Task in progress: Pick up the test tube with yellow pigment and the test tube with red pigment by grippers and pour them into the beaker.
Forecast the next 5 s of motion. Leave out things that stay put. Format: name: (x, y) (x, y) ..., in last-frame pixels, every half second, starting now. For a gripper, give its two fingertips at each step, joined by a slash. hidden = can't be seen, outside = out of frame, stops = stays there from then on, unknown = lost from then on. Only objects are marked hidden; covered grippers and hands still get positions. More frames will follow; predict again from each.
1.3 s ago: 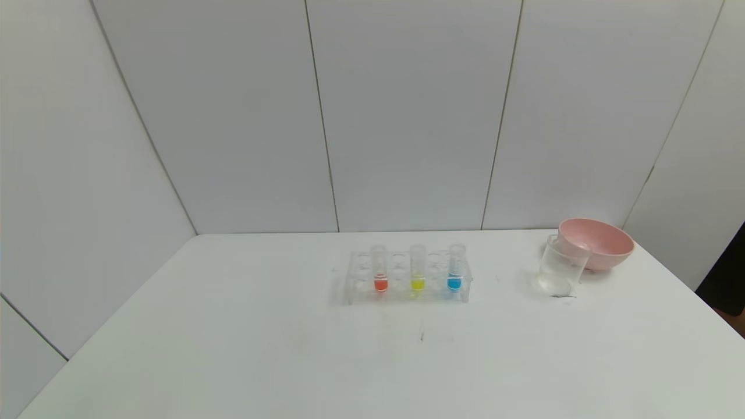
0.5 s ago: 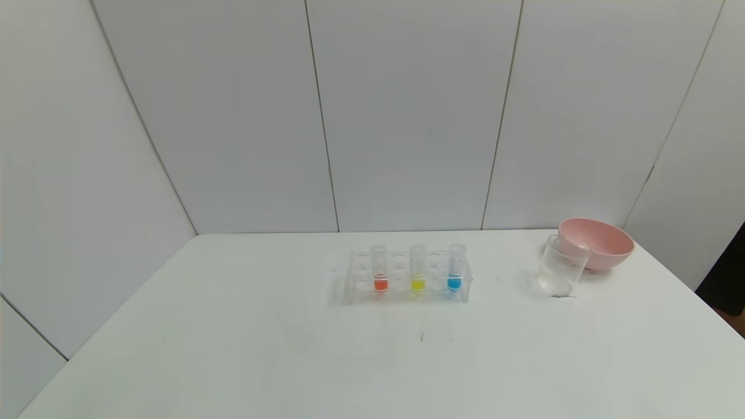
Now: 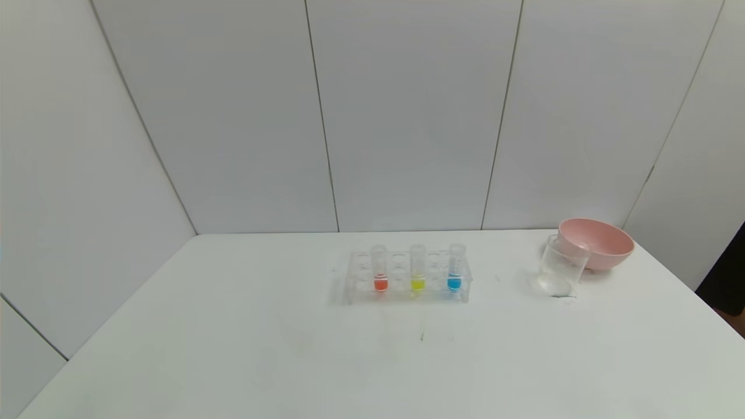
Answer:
robot's right gripper: outside outside outside (627, 286)/(687, 274) (495, 296)/(559, 288) (402, 297)/(466, 286) (350, 294)/(410, 285) (344, 277)/(397, 273) (356, 260)/(406, 257) stops

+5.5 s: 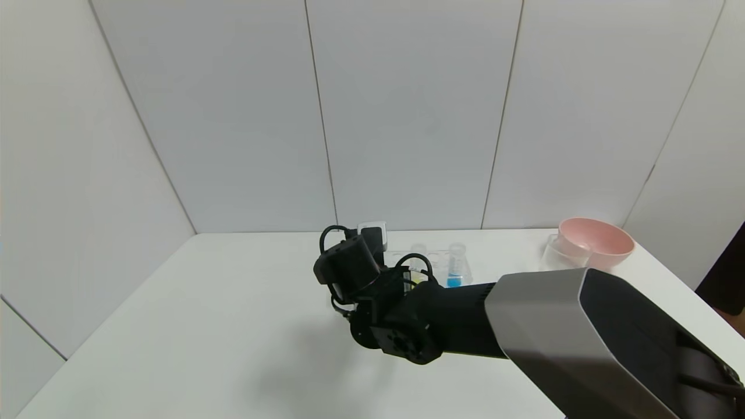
robot's right gripper: (376, 266)/(384, 265) (380, 263)/(383, 263) (383, 248)/(386, 248) (386, 243)/(389, 242) (386, 256)/(390, 256) (370, 268)/(407, 263) (362, 272)/(408, 268) (357, 264)/(404, 262) (354, 264)/(402, 260) (355, 262)/(401, 259) (372, 261)/(387, 260)

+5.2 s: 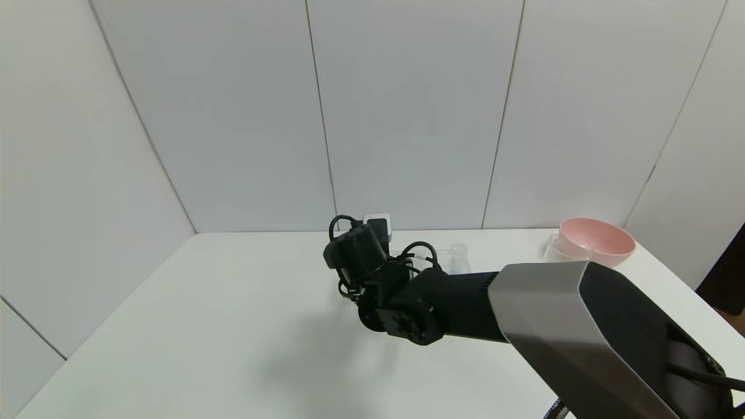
test tube with red pigment: hidden hidden hidden hidden hidden (462, 306) (553, 283) (602, 258) (629, 234) (641, 236) (629, 237)
robot's right gripper: (374, 261)/(386, 260) (374, 260)/(387, 259) (373, 239)/(386, 238) (373, 228)/(388, 227) (378, 246)/(393, 243) (436, 292)/(450, 285) (561, 279)/(571, 270) (605, 242)/(614, 235) (621, 224)/(630, 216) (631, 232)/(636, 223) (620, 237)/(622, 226)

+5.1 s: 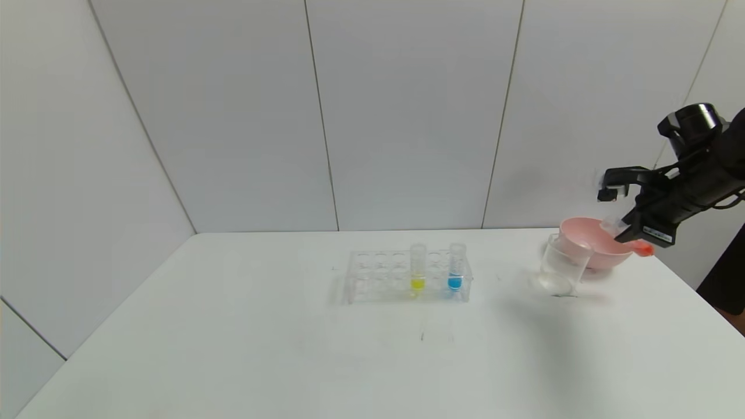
test tube with red pigment: (627, 237) (616, 234) (609, 233) (608, 232) (607, 231) (605, 229) (602, 226) (604, 224) (609, 219) (610, 217) (601, 224)
robot's right gripper: (619, 237)/(621, 226) (608, 235)/(609, 223) (601, 235)/(601, 224) (603, 235)/(603, 223) (607, 234)/(606, 221) (606, 230)/(603, 218) (603, 228)/(599, 215) (610, 224)/(605, 212) (614, 218)/(608, 206) (613, 216)/(608, 204) (599, 226)/(597, 213)

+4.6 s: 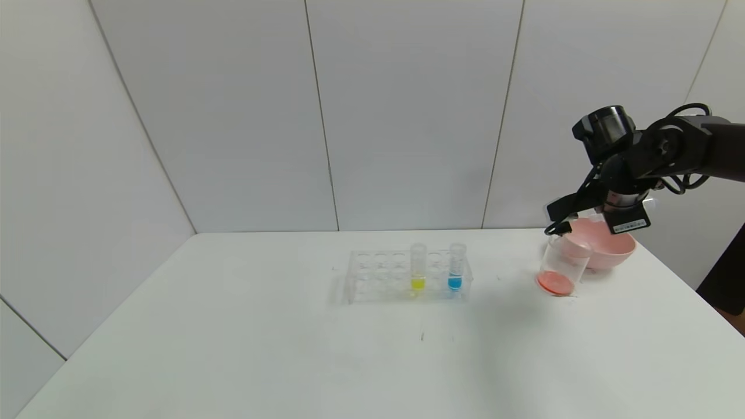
test tube with red pigment: (610, 216) (599, 226) (620, 222) (656, 192) (662, 178) (637, 197) (616, 215) (612, 230) (611, 242) (600, 240) (600, 240)
robot's right gripper: (614, 216)/(609, 204) (594, 229)/(594, 217) (613, 219)/(620, 211) (660, 177)/(672, 176) (663, 163)/(676, 163) (632, 187)/(645, 188) (608, 208)/(620, 209) (607, 212)/(619, 213) (598, 212)/(629, 215) (598, 196)/(641, 200) (587, 244)/(640, 246)

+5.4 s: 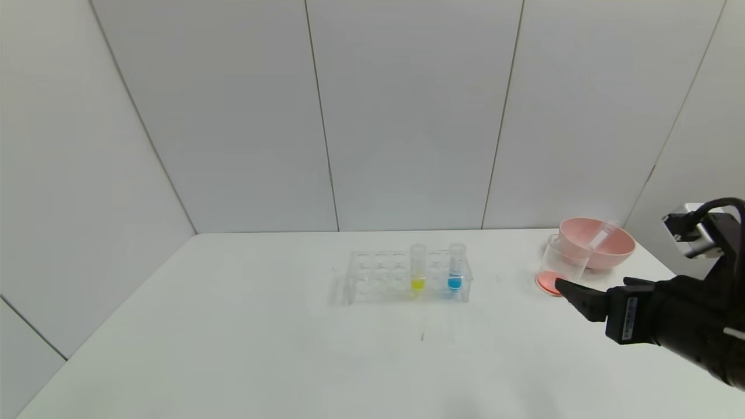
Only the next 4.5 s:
robot's right gripper: (563, 281)/(628, 280) (474, 289)/(544, 288) (386, 280)/(448, 277) (378, 272)/(430, 266) (386, 259)/(435, 256) (385, 258)/(433, 255) (390, 253)/(438, 251) (403, 255)/(427, 254) (412, 254)/(425, 253) (413, 247)/(426, 246)

